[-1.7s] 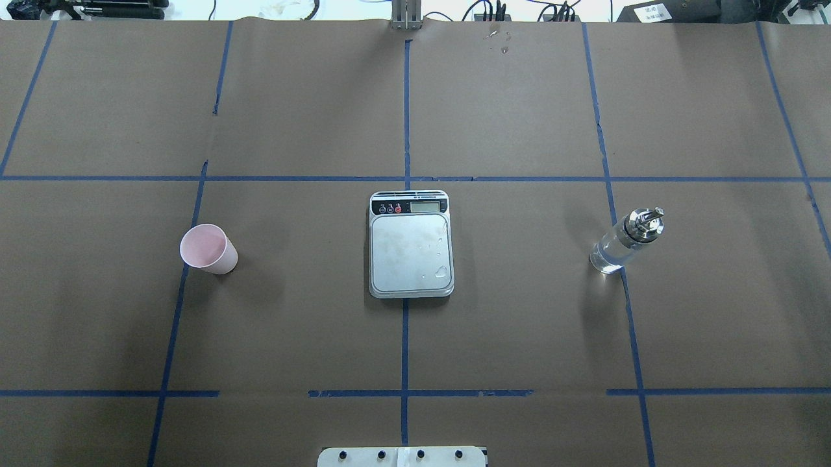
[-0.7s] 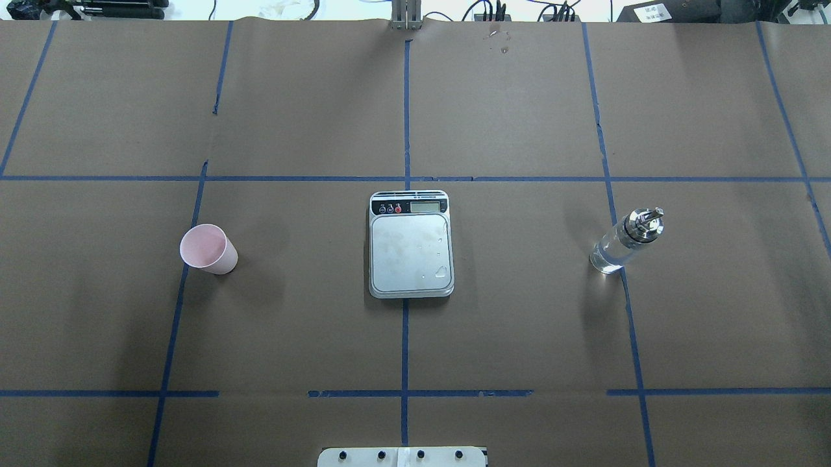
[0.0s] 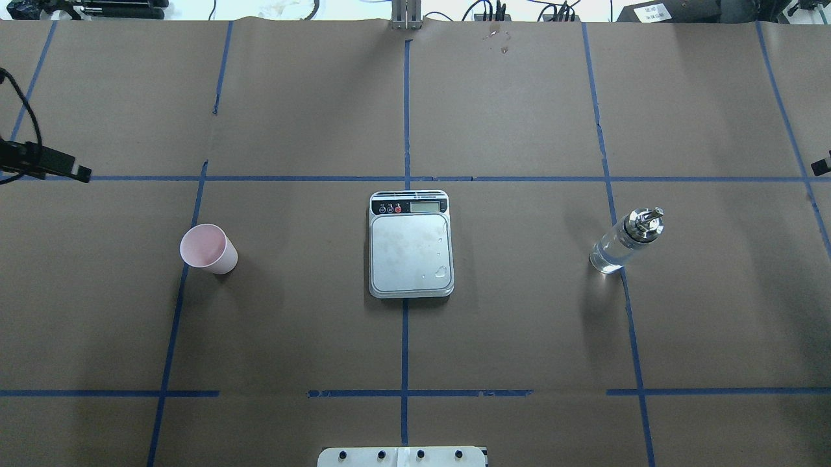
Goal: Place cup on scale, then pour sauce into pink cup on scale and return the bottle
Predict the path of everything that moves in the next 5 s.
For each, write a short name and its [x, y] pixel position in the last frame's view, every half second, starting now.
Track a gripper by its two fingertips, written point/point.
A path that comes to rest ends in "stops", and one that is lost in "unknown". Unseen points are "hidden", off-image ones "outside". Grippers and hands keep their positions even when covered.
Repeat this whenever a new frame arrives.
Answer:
pink cup: [209, 249] [209, 249] [209, 249] [209, 249] [235, 239] [303, 231] [383, 226] [408, 228] [415, 235] stops
robot's left gripper: [43, 174]/[85, 179] [135, 221]/[180, 218] [155, 242]/[199, 241] [166, 253]/[199, 252] [201, 248]/[203, 248] [290, 235]/[292, 235] [362, 230]/[364, 230] [387, 230]/[389, 230] [396, 244]/[397, 244] [394, 246]/[396, 245] [380, 245]/[402, 241]
robot's right gripper: [816, 171]/outside [796, 167]/outside [794, 168]/outside [796, 171]/outside [796, 172]/outside [794, 173]/[830, 171] [791, 170]/[827, 168] [789, 170]/[824, 168] [787, 172]/[823, 170] [785, 174]/[821, 171] [778, 177]/[814, 174]

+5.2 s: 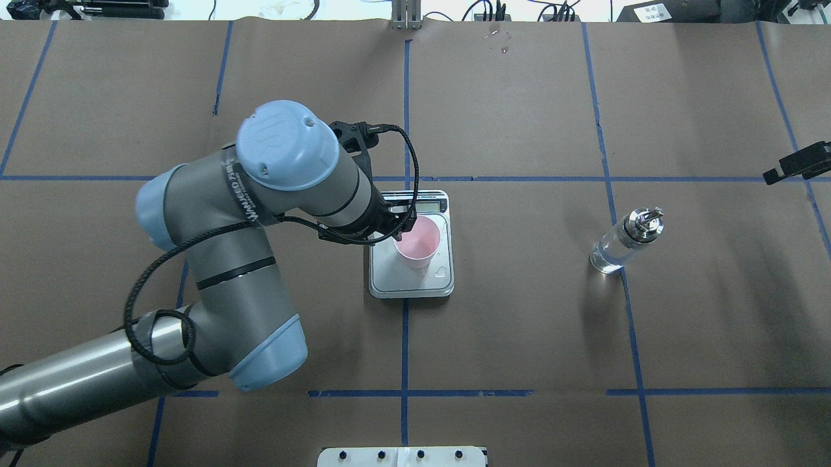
robot's left gripper: [374, 240]/[398, 236] [348, 194]/[373, 187] [329, 165]/[354, 158] [320, 161]/[344, 154] [321, 160]/[345, 153] [307, 161]/[332, 156] [298, 160]/[323, 156] stops
robot's right gripper: [767, 180]/[801, 175] [700, 216]/[732, 207] [676, 267]/[707, 254] [636, 284]/[673, 271] [626, 283]/[668, 269] [616, 269]/[661, 258] [609, 260]/[655, 252] [604, 258]/[650, 250] [600, 258]/[646, 250] [596, 252]/[641, 245] [596, 244]/[641, 238]

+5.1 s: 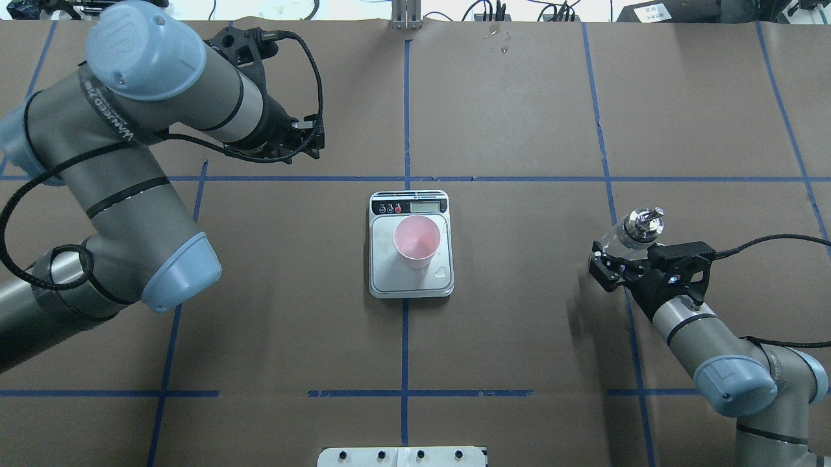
clear glass bottle with metal spout: [626, 241] [626, 238] [625, 234] [633, 229] [624, 218] [559, 195] [518, 182] [502, 185] [494, 196] [500, 200] [504, 198]
robot's left gripper: [291, 160]/[316, 155] [290, 160]/[315, 155] [289, 160]/[314, 155] [289, 160]/[315, 155] [289, 157]/[314, 152] [265, 143]/[291, 138] [235, 126]/[261, 124] [212, 119]/[238, 118] [201, 120]/[227, 120] stops
robot's right gripper: [596, 244]/[641, 238] [593, 241]/[639, 235] [590, 239]/[629, 234] [603, 228]/[636, 223] [594, 215]/[630, 209] [540, 200]/[577, 191] [510, 194]/[544, 180] [513, 193]/[542, 175] [510, 202]/[532, 180] [514, 201]/[532, 177] [522, 195]/[535, 170]

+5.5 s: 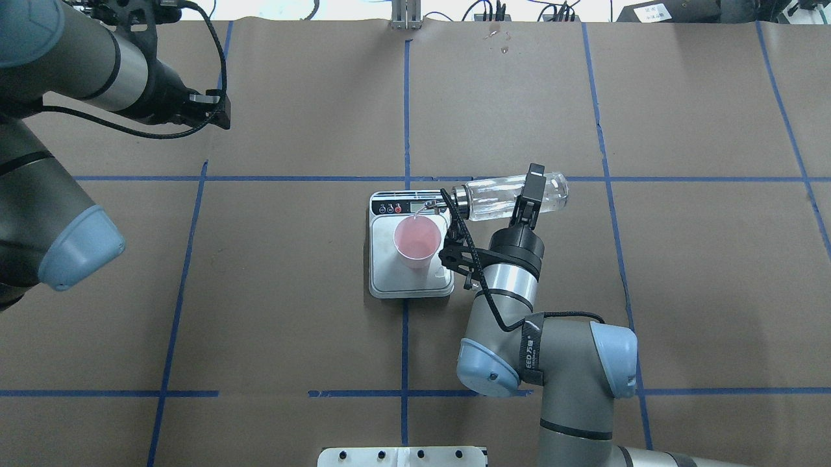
clear glass bottle with metal spout: [508, 196] [507, 195] [506, 194] [507, 191] [508, 189] [509, 187] [514, 183] [515, 193] [511, 209] [540, 219] [605, 224]
robot's right gripper: [528, 192]/[536, 167] [529, 192]/[534, 166] [530, 188]/[531, 163] [531, 183]/[528, 157] [533, 181]/[529, 156] [534, 179]/[530, 154] [535, 175]/[537, 149] [530, 188]/[544, 164] [512, 209]/[542, 193] [526, 217]/[563, 211] [578, 216]/[615, 217]

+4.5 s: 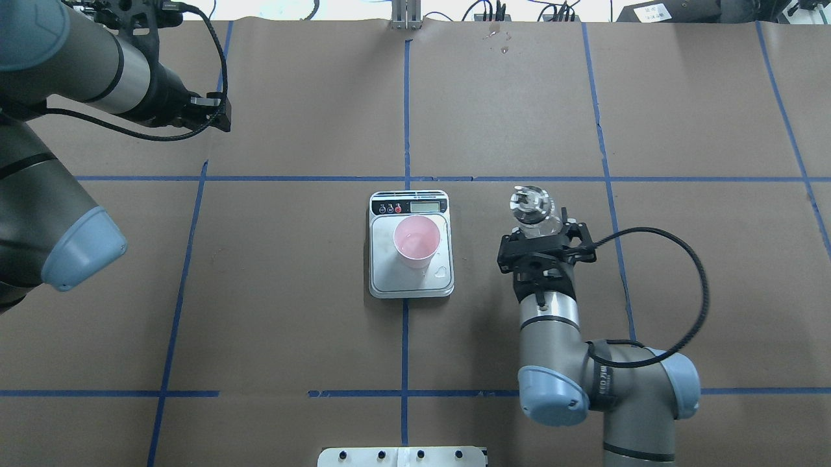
clear glass bottle with metal spout: [538, 219] [603, 224] [637, 227] [637, 233] [636, 235] [633, 236] [632, 237] [631, 240] stops
robot's right gripper: [525, 217]/[562, 210] [576, 216]/[612, 217] [607, 218]/[643, 221] [607, 226]/[641, 229] [606, 231]/[640, 235] [603, 233]/[637, 236] [602, 234]/[636, 238] [602, 235]/[636, 239] [595, 239]/[643, 244] [590, 245]/[639, 249] [593, 263]/[643, 264]

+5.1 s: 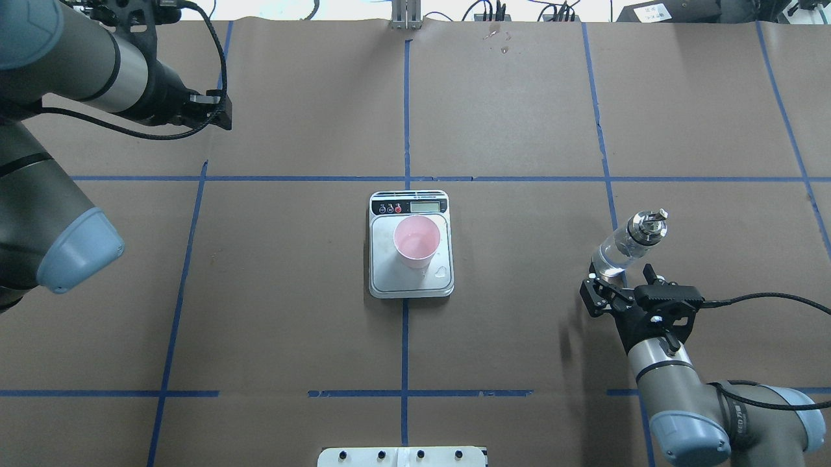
robot's left gripper: [201, 125]/[230, 125] [201, 125]/[229, 125] [198, 126]/[226, 127] [185, 133]/[213, 135] [151, 143]/[178, 149] [54, 102]/[81, 108] outside outside outside outside outside
robot's right gripper: [595, 265]/[644, 266] [615, 281]/[667, 281] [648, 298]/[701, 294] [692, 291]/[743, 282] [751, 247]/[802, 237] outside outside outside outside outside outside

